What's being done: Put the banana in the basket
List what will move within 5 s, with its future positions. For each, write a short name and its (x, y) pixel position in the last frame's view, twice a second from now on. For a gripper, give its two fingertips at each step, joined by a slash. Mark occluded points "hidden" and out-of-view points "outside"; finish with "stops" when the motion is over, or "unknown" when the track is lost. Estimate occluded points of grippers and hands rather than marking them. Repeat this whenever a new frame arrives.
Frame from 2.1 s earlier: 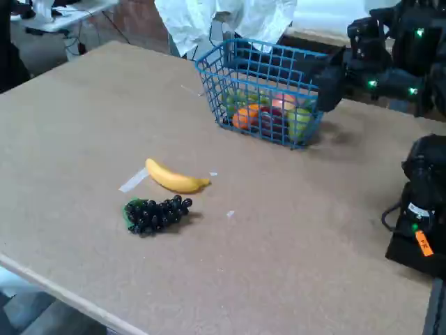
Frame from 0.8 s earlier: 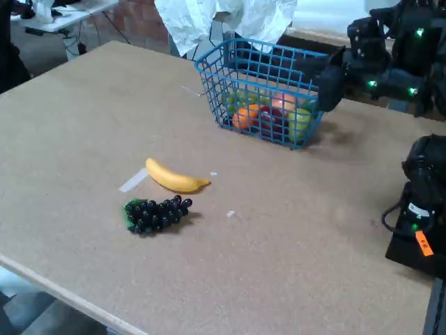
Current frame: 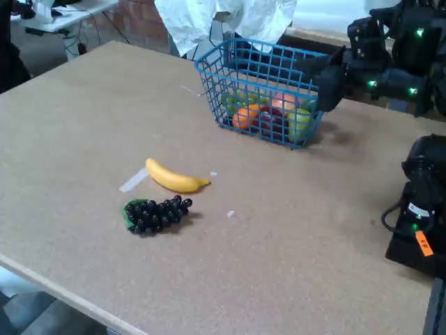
gripper: (296, 63)/(296, 63) (296, 63)/(296, 63) (296, 61)/(296, 61) (299, 39)/(299, 39) (278, 1)/(278, 1) outside outside (140, 27)/(140, 27) (138, 61)/(142, 56) (149, 86)/(165, 72) (162, 129)/(174, 113)

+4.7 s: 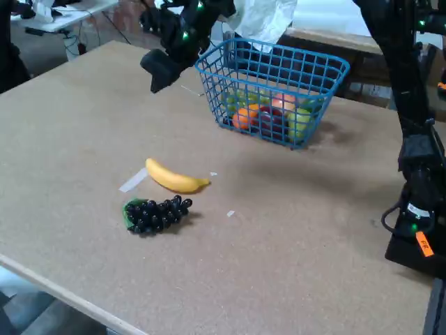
yellow banana: (174, 179) (174, 179) (174, 179) (174, 179) (174, 179) (174, 179) (173, 179) (172, 178) (164, 164) (148, 102) (163, 14)
gripper: (153, 93)/(168, 79) (167, 150)/(179, 133) (169, 163)/(181, 146) (166, 159)/(180, 143) (157, 167)/(172, 152) (161, 173)/(176, 158) (167, 193)/(181, 177) (165, 185)/(172, 177) (162, 182)/(170, 174) (136, 111)/(145, 103) outside

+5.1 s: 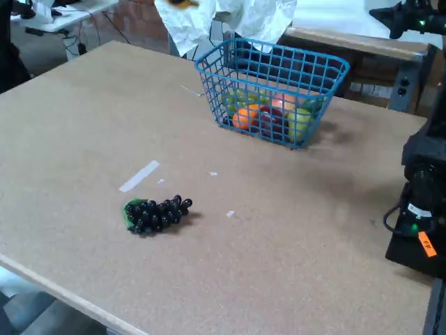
yellow banana: (176, 1) hidden hidden (280, 8) (287, 31) (293, 53) (292, 54) (291, 71) (291, 94) (291, 117) (291, 117)
gripper: outside outside outside outside (275, 30)/(290, 25) (280, 55)/(295, 51) (279, 51)/(294, 47) (279, 56)/(294, 52) (278, 64)/(295, 59) (277, 63)/(298, 57) (278, 62)/(298, 56)

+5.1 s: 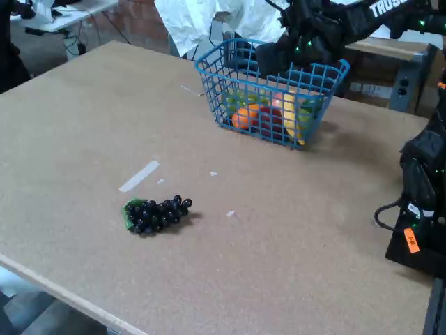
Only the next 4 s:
gripper: (278, 62)/(297, 56) (288, 54)/(288, 54) (275, 38)/(275, 38) (252, 25)/(252, 25) (246, 40)/(246, 40) (257, 56)/(257, 56) stops

